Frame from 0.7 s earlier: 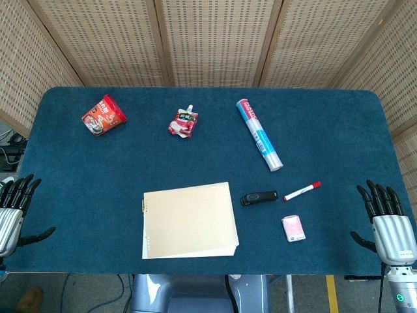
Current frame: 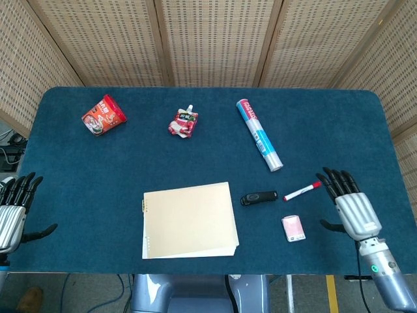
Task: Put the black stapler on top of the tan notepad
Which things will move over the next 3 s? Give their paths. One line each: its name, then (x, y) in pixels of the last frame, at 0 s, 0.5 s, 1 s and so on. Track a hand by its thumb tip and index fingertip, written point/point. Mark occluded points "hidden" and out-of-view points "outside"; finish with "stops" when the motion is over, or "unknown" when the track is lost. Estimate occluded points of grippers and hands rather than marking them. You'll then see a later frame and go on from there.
black stapler: (259, 198) (259, 198) (259, 198) (243, 197) (214, 202) (191, 219) (186, 222)
left robot hand: (57, 225)/(42, 177) (61, 222)/(48, 175) (61, 222)/(48, 174) (61, 221)/(48, 174) (61, 221)/(48, 174) (62, 220)/(50, 173) (64, 220)/(52, 173)
right robot hand: (321, 221)/(317, 174) (267, 215)/(255, 184) (264, 210)/(255, 191) (248, 206)/(240, 189) (220, 210)/(208, 194) (196, 225)/(178, 206) (204, 218)/(180, 189)

